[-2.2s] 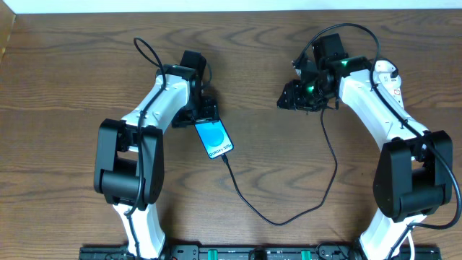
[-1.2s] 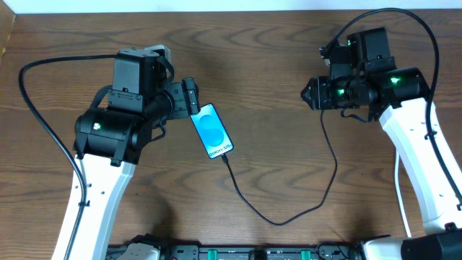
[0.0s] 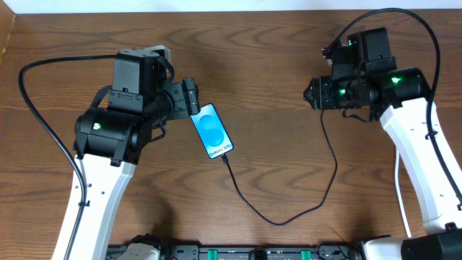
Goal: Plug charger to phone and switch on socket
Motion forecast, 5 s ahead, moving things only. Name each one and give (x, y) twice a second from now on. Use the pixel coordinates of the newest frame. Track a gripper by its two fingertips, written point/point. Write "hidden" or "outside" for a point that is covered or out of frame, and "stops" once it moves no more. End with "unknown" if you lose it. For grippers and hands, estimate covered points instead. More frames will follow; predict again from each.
robot's right gripper: (309, 94)/(326, 94) (358, 83)/(373, 87) (438, 74)/(443, 78) (436, 67)/(436, 67) (419, 81)/(419, 81) (413, 86)/(413, 86) (408, 90)/(408, 90) (403, 94)/(403, 94) (399, 92)/(399, 92) stops

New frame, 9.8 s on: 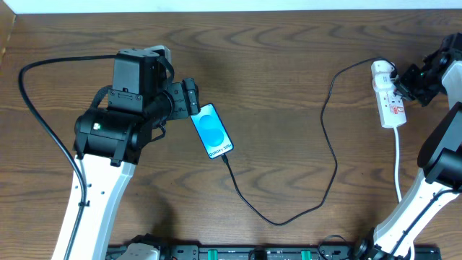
robot's right gripper: (393, 93)/(393, 93) (406, 87)/(406, 87) (438, 58)/(438, 58) (363, 79)/(374, 79) (349, 86)/(384, 85) (352, 82)/(388, 81) (359, 71)/(404, 61) (357, 116)/(404, 104) (342, 144)/(386, 133) (338, 148)/(380, 138) (335, 152)/(376, 142)

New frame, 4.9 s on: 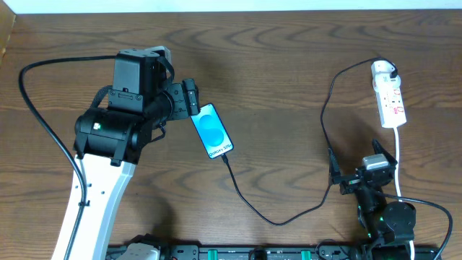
robot's left gripper: (172, 71)/(206, 68) (172, 71)/(206, 68) (172, 71)/(206, 68) (171, 70)/(205, 67) (149, 60)/(186, 57) (130, 94)/(169, 95) (130, 132)/(167, 134) (136, 142)/(172, 145) stops

